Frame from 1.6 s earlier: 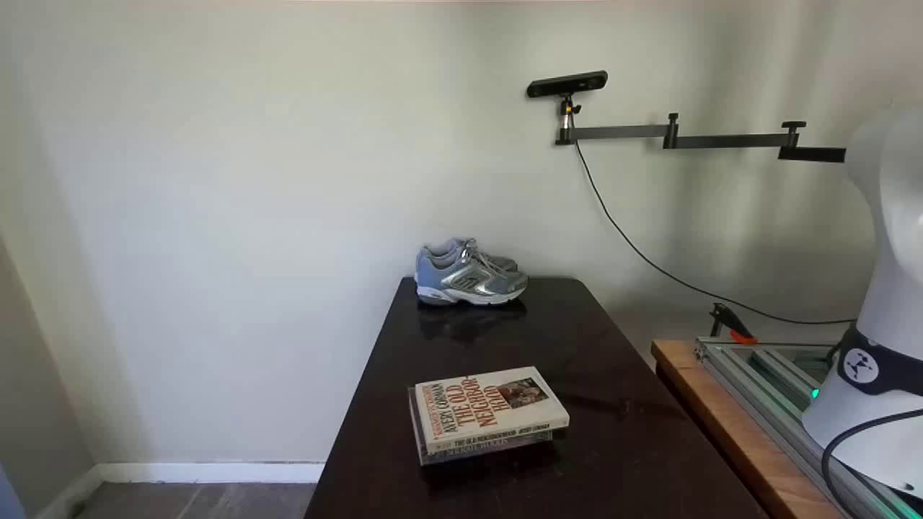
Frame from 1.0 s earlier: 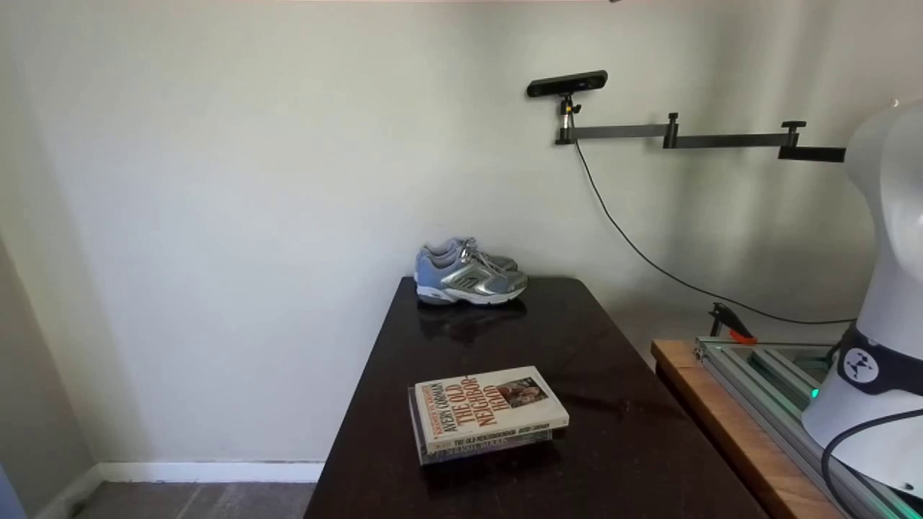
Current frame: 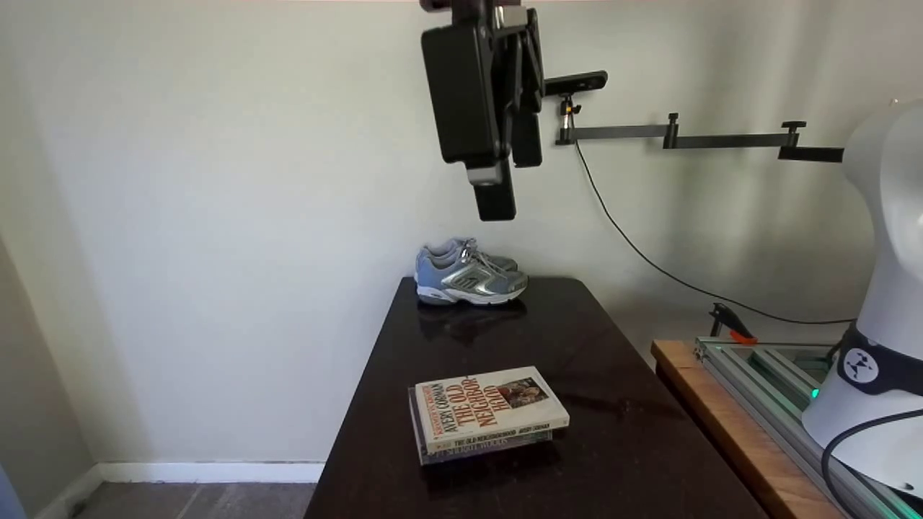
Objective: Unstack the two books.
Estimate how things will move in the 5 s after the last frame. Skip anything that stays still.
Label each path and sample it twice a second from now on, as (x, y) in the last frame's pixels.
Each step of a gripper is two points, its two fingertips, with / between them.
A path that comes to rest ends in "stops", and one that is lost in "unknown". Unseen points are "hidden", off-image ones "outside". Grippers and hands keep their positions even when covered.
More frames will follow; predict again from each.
gripper: (524, 164)/(494, 212) (496, 155)/(467, 211) (457, 241)/(414, 300) (486, 296)/(462, 363) (517, 332)/(510, 403) (513, 335)/(514, 410) (498, 357)/(511, 434) (494, 369)/(507, 440) (512, 387)/(530, 458) (518, 379)/(539, 448) (513, 370)/(537, 437)

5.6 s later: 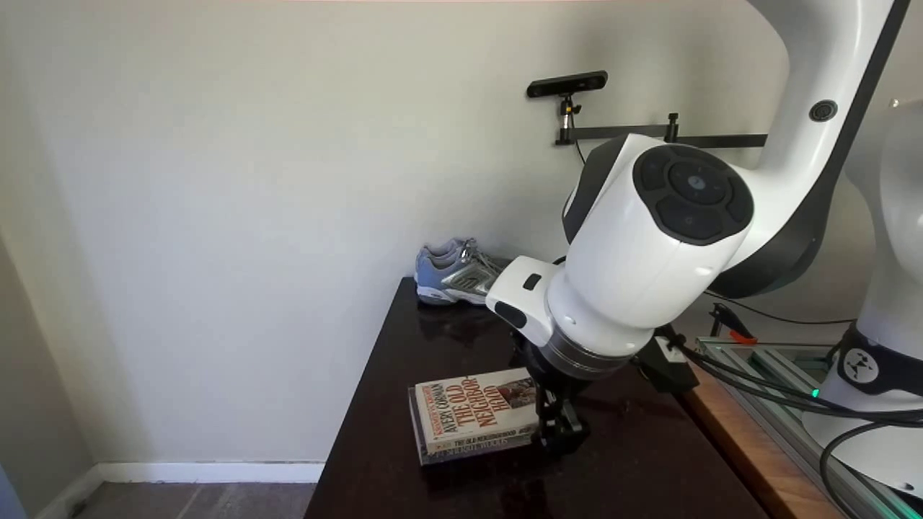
white paperback book with red title: (487, 407) (487, 406) (476, 392) (469, 388) (462, 380) (456, 370) (460, 407) stops
purple paperback book: (480, 418) (480, 418) (473, 412) (468, 408) (464, 405) stops
gripper: (515, 369)/(535, 435) (516, 377)/(531, 433) (516, 394)/(522, 416) (505, 390)/(508, 406) (496, 381)/(499, 397) (486, 337)/(487, 352) (486, 307)/(486, 322) (486, 314)/(487, 356) (493, 341)/(500, 413) (492, 370)/(503, 445) (493, 376)/(507, 449)

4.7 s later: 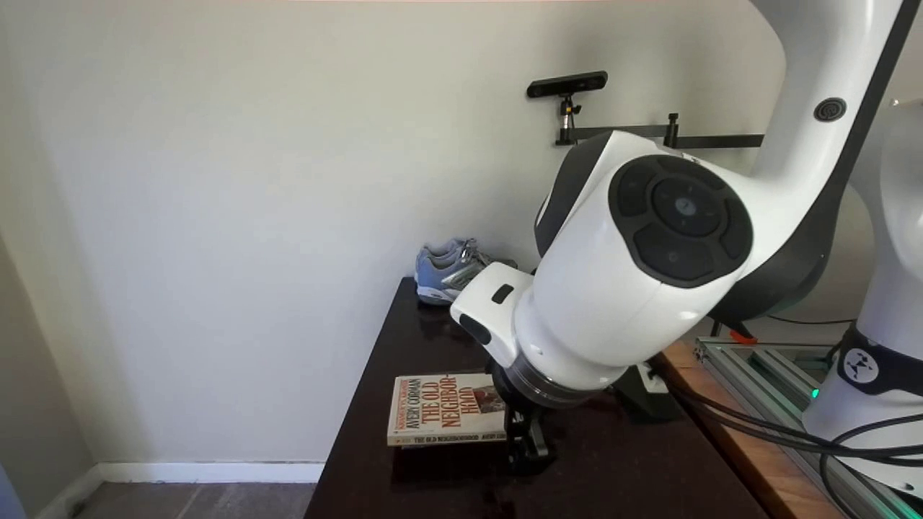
gripper: (491, 374)/(504, 448) (495, 373)/(509, 444) (498, 375)/(508, 424) (501, 394)/(503, 406) (486, 400)/(487, 404) (459, 356)/(459, 394) (460, 333)/(453, 399) (445, 334)/(428, 397) (420, 357)/(401, 424) (409, 381)/(391, 453) (417, 372)/(404, 443)

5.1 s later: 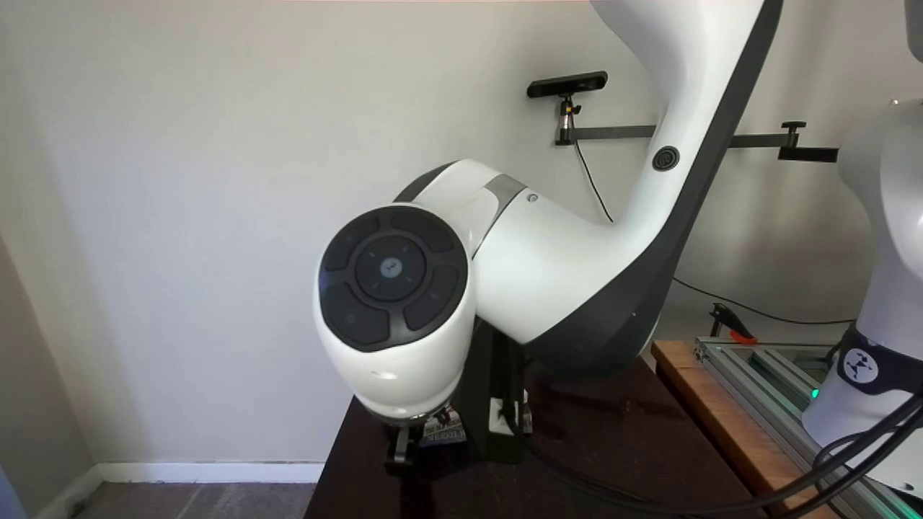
gripper: (418, 371)/(405, 443) (421, 376)/(412, 449) (415, 366)/(410, 439) (413, 369)/(411, 442) (414, 373)/(414, 436) (414, 396)/(415, 420) (412, 395)/(413, 409) (396, 382)/(395, 397) (392, 388)/(391, 406) (395, 416)/(394, 435) (403, 446)/(403, 467)

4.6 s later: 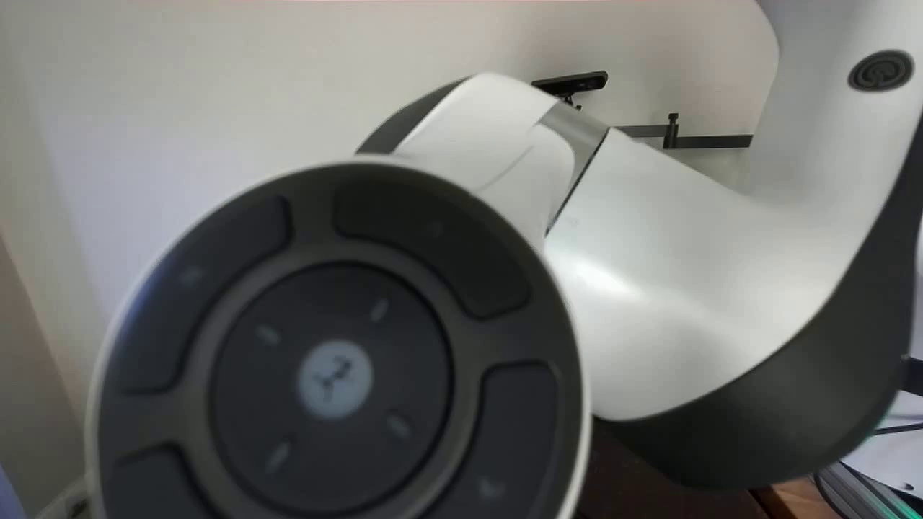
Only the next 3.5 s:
gripper: (397, 421)/(396, 441) (403, 452)/(403, 473) (395, 449)/(394, 500) (379, 412)/outside (388, 363)/(367, 450) (445, 359)/(429, 430) (495, 341)/(485, 401) (509, 311)/(498, 363)

